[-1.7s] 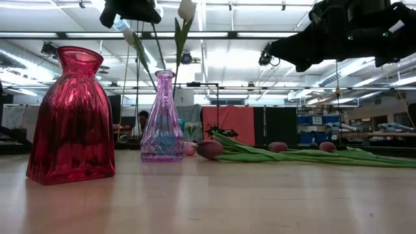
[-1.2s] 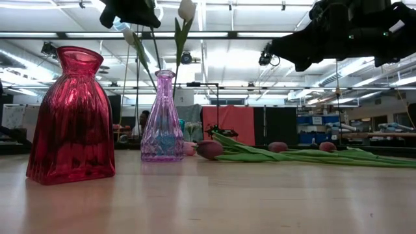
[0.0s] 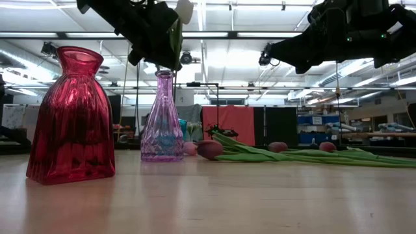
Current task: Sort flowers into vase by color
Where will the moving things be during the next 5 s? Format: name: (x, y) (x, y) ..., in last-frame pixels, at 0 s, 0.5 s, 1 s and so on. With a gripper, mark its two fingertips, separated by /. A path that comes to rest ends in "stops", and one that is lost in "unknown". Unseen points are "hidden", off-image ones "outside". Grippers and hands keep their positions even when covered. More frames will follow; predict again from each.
pink tulip: (243, 147) (243, 147) (243, 147) (243, 147) (243, 147) (243, 147) (244, 134) (244, 121) (250, 82) (271, 33) (259, 18)
robot's left gripper: (180, 70)/(181, 70) (172, 76)/(177, 74) (158, 47)/(163, 42) (157, 51)/(160, 45) (152, 61)/(155, 58) (157, 52)/(160, 48) (157, 52)/(160, 47) (157, 52)/(160, 47) (159, 49)/(161, 42) (169, 40)/(169, 29) (206, 22)/(208, 9)
robot's right gripper: (271, 48)/(268, 53) (271, 48)/(268, 53) (270, 54)/(268, 59) (266, 88)/(266, 91) (257, 130)/(258, 129) (251, 149)/(253, 147) (251, 149)/(252, 149) (249, 138)/(249, 138) (257, 83)/(257, 84) (256, 18)/(256, 19) outside

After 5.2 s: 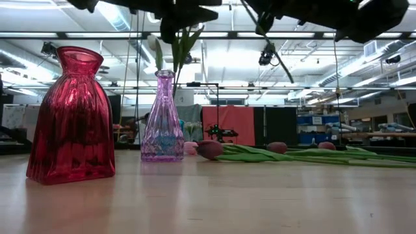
pink tulip: (251, 15) (239, 19) (226, 20) (214, 16) (189, 15) (165, 14) (154, 21) (165, 41) (176, 60) (180, 68) (180, 68)
purple glass vase: (162, 120) (162, 120) (162, 120) (162, 120) (162, 120) (162, 120) (164, 120) (167, 120) (170, 120) stops
robot's left gripper: (217, 15)/(221, 2) (226, 15)/(230, 2) (228, 13)/(229, 12) (210, 4)/(210, 3) outside outside (159, 20)/(159, 19) (175, 49)/(176, 47) (172, 56)/(175, 48) (157, 55)/(160, 48) (149, 66)/(151, 59)
robot's right gripper: outside outside outside outside (272, 20)/(269, 26) (288, 26)/(285, 32) (284, 32)/(282, 38) (280, 30)/(278, 35) (276, 44)/(274, 49) (279, 91)/(280, 94) (272, 126)/(272, 128)

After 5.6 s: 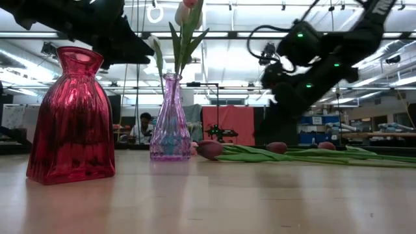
pink tulip: (248, 150) (248, 150) (250, 150) (255, 140) (272, 86) (284, 95) (285, 151) (285, 151) (284, 151) (281, 107) (284, 27)
robot's left gripper: (150, 61)/(154, 53) (152, 57)/(155, 49) (152, 57)/(156, 49) (156, 49)/(158, 39) (154, 15)/outside (205, 8)/outside (208, 13)/outside (205, 21)/outside (202, 29)/(203, 11) (203, 21)/(200, 1) outside
robot's right gripper: (252, 135)/(253, 136) (248, 148)/(250, 147) (255, 153)/(256, 152) (257, 145)/(257, 145) (267, 84)/(267, 84) (263, 14)/(263, 14) (268, 113)/(269, 112) (277, 154)/(279, 151) (276, 152)/(277, 152) (276, 112)/(276, 112) outside

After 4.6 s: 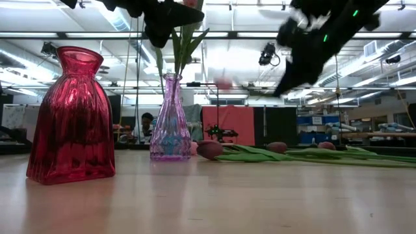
pink tulip: (281, 96) (285, 10) (264, 20) (249, 18) (192, 9) (157, 4) (145, 11) (157, 27) (166, 57) (169, 75) (169, 83)
robot's left gripper: (203, 17)/outside outside outside outside outside outside outside outside (179, 26)/(180, 20) (160, 33)/(158, 22) (141, 52)/(138, 45)
robot's right gripper: (274, 94)/(274, 94) outside outside outside (279, 3)/(276, 10) (279, 29)/(277, 34) (279, 25)/(277, 31) (278, 21)/(276, 27) (278, 21)/(276, 28) (284, 60)/(284, 65) (283, 108)/(284, 111)

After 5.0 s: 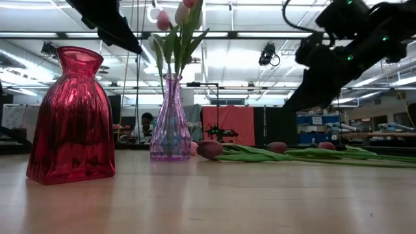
pink tulip: (238, 150) (238, 150) (238, 150) (247, 110) (258, 61) (269, 12) (270, 2) (268, 2) hidden (167, 1) (159, 4)
robot's left gripper: (141, 52)/(138, 45) (129, 35)/(125, 27) (125, 49)/(122, 41) (140, 28)/(139, 13) outside outside outside outside outside outside outside
robot's right gripper: (283, 108)/(284, 111) (253, 126)/(254, 126) (245, 153)/(246, 151) (246, 127)/(246, 127) (251, 14)/(251, 14) outside outside outside outside (275, 10)/(274, 16) (276, 24)/(275, 29)

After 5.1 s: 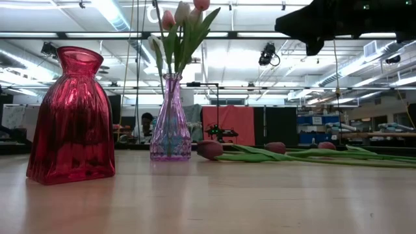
pink tulip: (157, 5) (166, 42) (174, 72) (171, 73) stops
dark red tulip: (306, 157) (306, 157) (306, 157) (306, 157) (306, 157) (306, 157) (303, 109) (300, 48) hidden hidden hidden
robot's left gripper: outside (181, 25)/(181, 24) (183, 45)/(184, 38) (164, 30)/(164, 17) (137, 14)/(135, 3) (136, 26)/(133, 15) (141, 12)/outside outside outside outside outside
robot's right gripper: (276, 23)/(275, 28) (277, 19)/(275, 24) (277, 38)/(276, 43) (279, 43)/(277, 48) (300, 126)/(296, 129) (294, 160)/(292, 157) (301, 164)/(301, 164) (287, 66)/(287, 66) outside outside outside

